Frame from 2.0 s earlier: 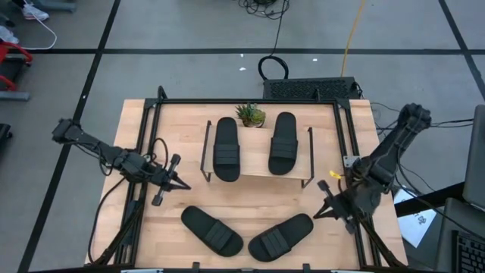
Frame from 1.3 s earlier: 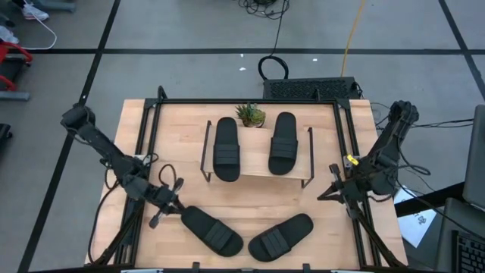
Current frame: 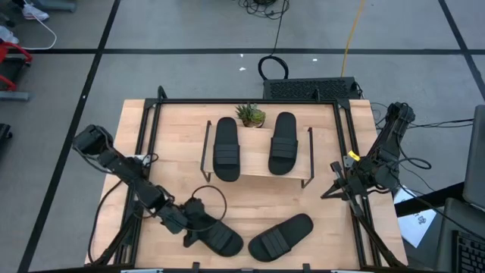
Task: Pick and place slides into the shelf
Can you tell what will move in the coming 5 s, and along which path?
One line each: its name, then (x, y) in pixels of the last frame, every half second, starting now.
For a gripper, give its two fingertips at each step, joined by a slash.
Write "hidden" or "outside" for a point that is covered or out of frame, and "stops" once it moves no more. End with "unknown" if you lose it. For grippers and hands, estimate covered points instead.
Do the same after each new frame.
black slide sandal: (212, 231) (212, 231) (212, 231) (217, 235) (222, 239) (225, 239) (221, 229) stops
robot's left gripper: (209, 221)/(209, 238) (213, 228)/(215, 242) (218, 236)/(217, 244) (213, 262)/(213, 263) (219, 254)/(219, 255) (219, 250)/(219, 250) (217, 239)/(217, 239) (224, 232)/(222, 236) (227, 227)/(220, 241) (218, 235)/(211, 251) (216, 254)/(215, 258)

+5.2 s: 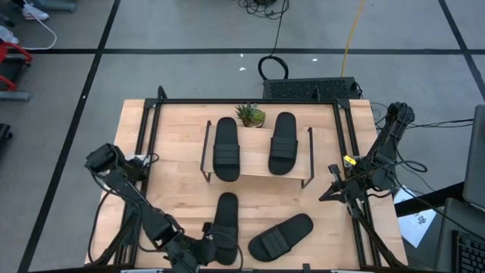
black slide sandal: (225, 228) (225, 228) (225, 228) (226, 224) (227, 219) (228, 216) (232, 221) (239, 214) (237, 203) (234, 192) (231, 186)
robot's left gripper: (224, 258)/(224, 259) (221, 242)/(219, 254) (224, 236)/(220, 254) (229, 233)/(224, 248) (231, 224)/(227, 237) (228, 223)/(228, 225) (231, 226)/(231, 226) (237, 216)/(237, 216) (235, 206)/(235, 206) (231, 195)/(231, 195) (228, 189)/(228, 189)

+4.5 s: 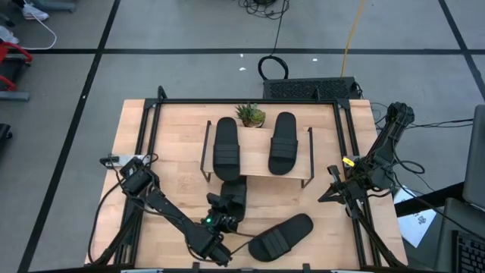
black slide sandal: (234, 193) (231, 186) stops
robot's left gripper: (232, 195)/(232, 195) (228, 189)/(228, 189) (229, 189)/(229, 190) (227, 191)/(228, 198) (230, 201)/(229, 208) (199, 157)/(199, 157) (181, 140)/(181, 140) (206, 174)/(206, 174) (202, 142)/(202, 142) (200, 147)/(200, 147) (204, 163)/(204, 163)
robot's right gripper: (320, 201)/(320, 201) (320, 201)/(320, 201) (320, 201)/(320, 201) (320, 201)/(320, 201) (320, 202)/(320, 202) (322, 199)/(322, 199) (318, 186)/(318, 186) (316, 193)/(316, 193) (308, 183)/(308, 183) stops

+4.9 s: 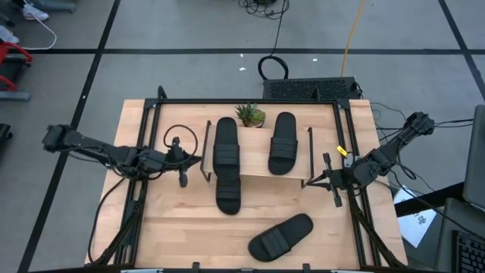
robot's left gripper: (203, 159)/(203, 159) (207, 171)/(207, 171) (207, 175)/(207, 175) (207, 174)/(207, 174) (207, 174)/(207, 174) (207, 174)/(207, 174) (207, 173)/(207, 173) (207, 173)/(207, 173) (207, 174)/(207, 174) (206, 174)/(206, 174) (203, 163)/(203, 163)
robot's right gripper: (307, 184)/(307, 184) (306, 182)/(306, 182) (306, 181)/(306, 181) (312, 151)/(312, 151) (314, 158)/(314, 158) (310, 169)/(310, 169) (319, 153)/(319, 153) (315, 166)/(315, 166) (310, 175)/(310, 175) (310, 177)/(310, 177) (315, 165)/(315, 165)

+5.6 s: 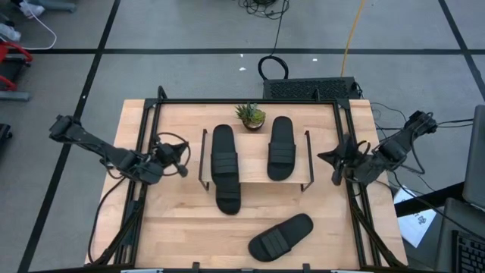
black slide sandal: (280, 237) (280, 237) (280, 237) (280, 237) (280, 237) (280, 237) (281, 237) (283, 236) (285, 235) (282, 231) (274, 224)
robot's left gripper: (189, 143)/(189, 143) (190, 143)/(190, 143) (195, 164)/(195, 164) (218, 207)/(218, 207) (243, 231)/(243, 233) (261, 242)/(256, 251) (269, 237)/(260, 252) (279, 233)/(270, 246) (281, 228)/(272, 240) (277, 230)/(277, 231) (264, 225)/(264, 225)
robot's right gripper: (317, 155)/(317, 155) (317, 159)/(317, 159) (307, 179)/(307, 179) (308, 177)/(308, 177) (306, 179)/(306, 179) stops

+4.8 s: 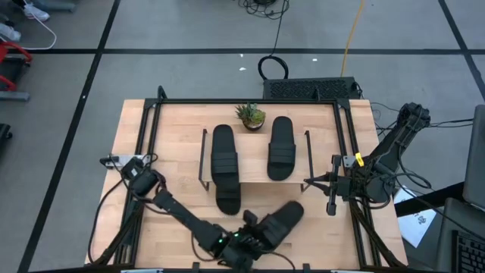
black slide sandal: (277, 228) (271, 217) (272, 205) (273, 194) (275, 192) (275, 195) stops
robot's left gripper: (268, 226)/(268, 227) (262, 216)/(262, 216) (264, 201)/(264, 201) (264, 191)/(264, 191) (268, 201)/(269, 204) (267, 208)/(267, 219) (252, 229)/(252, 230) (253, 214)/(253, 214) (254, 214)/(254, 214) (260, 219)/(260, 219) (261, 235)/(261, 235)

